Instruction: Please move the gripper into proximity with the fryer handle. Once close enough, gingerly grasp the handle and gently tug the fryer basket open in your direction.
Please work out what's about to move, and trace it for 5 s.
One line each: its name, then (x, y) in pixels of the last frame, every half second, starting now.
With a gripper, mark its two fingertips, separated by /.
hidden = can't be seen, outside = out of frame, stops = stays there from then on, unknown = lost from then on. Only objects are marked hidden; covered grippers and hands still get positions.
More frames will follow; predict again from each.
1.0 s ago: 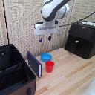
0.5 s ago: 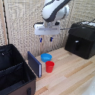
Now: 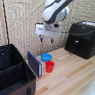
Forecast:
black air fryer basket: (80, 45) (80, 45) (80, 45) (80, 45) (80, 45) (80, 45) (80, 45) (80, 45) (80, 45) (78, 46) (75, 48)
gripper: (52, 42)/(43, 41) (54, 43)/(46, 42) (58, 43)/(51, 41) (64, 44)/(58, 41) (72, 44)/(66, 41) (76, 45)/(71, 42) (79, 45)/(73, 43) (78, 46)/(73, 45) (77, 47)/(74, 46) (75, 48)/(71, 47) (70, 50)/(67, 49)

